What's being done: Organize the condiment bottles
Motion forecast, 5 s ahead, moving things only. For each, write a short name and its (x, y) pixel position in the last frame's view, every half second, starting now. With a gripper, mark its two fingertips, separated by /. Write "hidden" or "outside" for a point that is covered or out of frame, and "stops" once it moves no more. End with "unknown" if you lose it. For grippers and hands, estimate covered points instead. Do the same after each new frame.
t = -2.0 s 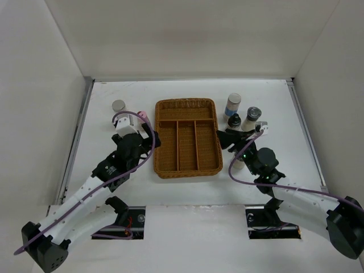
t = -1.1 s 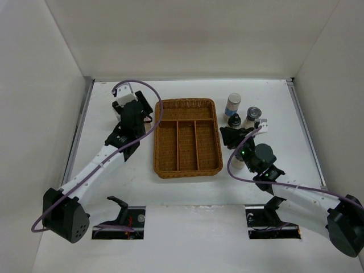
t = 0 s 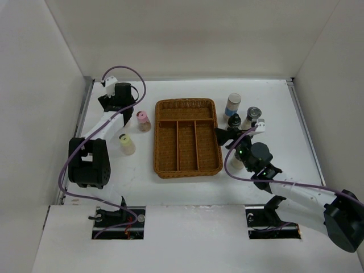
silver-capped blue-label bottle: hidden hidden (162, 93) (169, 106) stops
silver-capped blue-label bottle: (232, 106) (232, 106) (232, 106) (232, 106) (232, 106) (232, 106) (232, 106) (232, 106) (232, 106) (221, 102) (194, 104)
robot's left gripper: (111, 110)/(126, 102) (112, 105)/(123, 99) (149, 85)/(162, 81) (161, 101)/(173, 99) (160, 98)/(179, 95) (149, 95)/(162, 90) (165, 144)/(171, 143) (176, 146)/(182, 147) (176, 147)/(183, 147) (173, 148)/(180, 148) (172, 147)/(179, 147)
robot's right gripper: (215, 128)/(227, 127) (215, 128)/(227, 128) (215, 128)/(227, 128) (215, 127)/(227, 127) (215, 127)/(229, 127) (222, 126)/(226, 126) (232, 100)/(247, 104) (227, 95)/(246, 97) (230, 98)/(242, 100) (214, 77)/(228, 78) (184, 96)/(197, 94)

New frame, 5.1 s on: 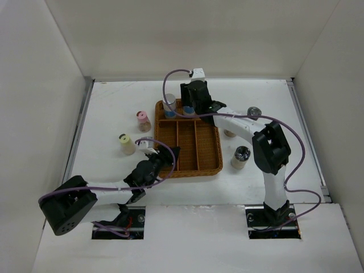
grinder with grey flat lid: (251, 119) (251, 119) hidden (251, 119) (251, 116) (241, 98) (214, 100) (203, 107) stops
robot's left gripper: (172, 147)/(179, 147) (172, 147)/(179, 147) (172, 147)/(179, 147) (172, 148)/(179, 147) (172, 148)/(180, 147) (172, 148)/(180, 148) (172, 148)/(180, 148) (172, 148)/(180, 147) (167, 135)/(177, 134) (138, 121)/(153, 116) (136, 119)/(150, 114)
robot's right gripper: (184, 96)/(197, 94) (180, 100)/(197, 98) (214, 87)/(233, 90) (246, 108)/(265, 114) (250, 112)/(263, 116) (241, 87)/(255, 90) (202, 95)/(216, 95) (197, 100)/(213, 100) (218, 104)/(226, 105) (222, 124)/(228, 125) (221, 120)/(230, 122)

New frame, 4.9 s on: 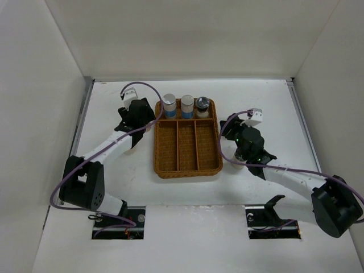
pink-capped bottle: (143, 121) hidden hidden hidden hidden hidden (168, 131) stops
yellow-capped bottle: (127, 144) (127, 144) (127, 144) hidden (127, 144) (127, 144) hidden hidden (146, 133) hidden (166, 154)
robot's left gripper: (134, 118)/(148, 113) (138, 118)/(147, 116) (136, 115)/(145, 113) (144, 110)/(154, 108) (161, 125)/(171, 125) (153, 124)/(172, 122) (115, 140)/(131, 130) (118, 143)/(128, 137) (135, 134)/(146, 130) (161, 146)/(171, 146) (155, 150)/(173, 151)
robot's right gripper: (221, 121)/(230, 122) (221, 121)/(230, 122) (221, 121)/(230, 122) (221, 121)/(230, 122) (221, 121)/(230, 123) (220, 121)/(230, 123) (220, 121)/(230, 123) (219, 122)/(230, 124) (219, 122)/(230, 124) (219, 122)/(230, 124) (224, 115)/(239, 118)

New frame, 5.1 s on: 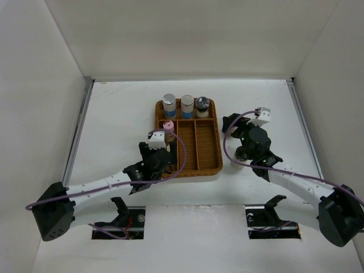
black-capped brown spice bottle: (231, 125) (231, 125) (231, 125) (233, 117) (205, 119) (188, 127) (187, 130) stops
black-capped white spice bottle: (240, 158) (240, 158) (240, 158) (240, 158) (240, 158) (240, 158) (240, 158) (240, 158) (240, 157) (226, 140) (207, 123)
robot's left gripper: (153, 149)/(172, 149) (131, 141)/(147, 134) (131, 151)/(144, 142) (133, 152)/(146, 143) (133, 151)/(146, 142) (134, 151)/(147, 142) (134, 151)/(147, 142) stops
robot's right gripper: (225, 116)/(241, 120) (228, 119)/(246, 122) (227, 119)/(245, 121) (230, 113)/(244, 115) (191, 122)/(205, 120) (182, 122)/(195, 120) (182, 121)/(200, 119) (233, 128)/(253, 132) (235, 152)/(252, 155) (228, 136)/(243, 137) (199, 120)/(213, 119)

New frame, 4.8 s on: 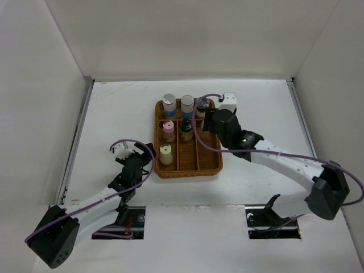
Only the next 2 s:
robot's left gripper: (137, 152)/(150, 143) (136, 151)/(149, 142) (133, 151)/(148, 141) (130, 149)/(147, 138) (125, 148)/(143, 137)
robot's right gripper: (206, 118)/(220, 118) (201, 122)/(214, 120) (201, 113)/(220, 113) (236, 120)/(254, 127) (230, 122)/(247, 129)

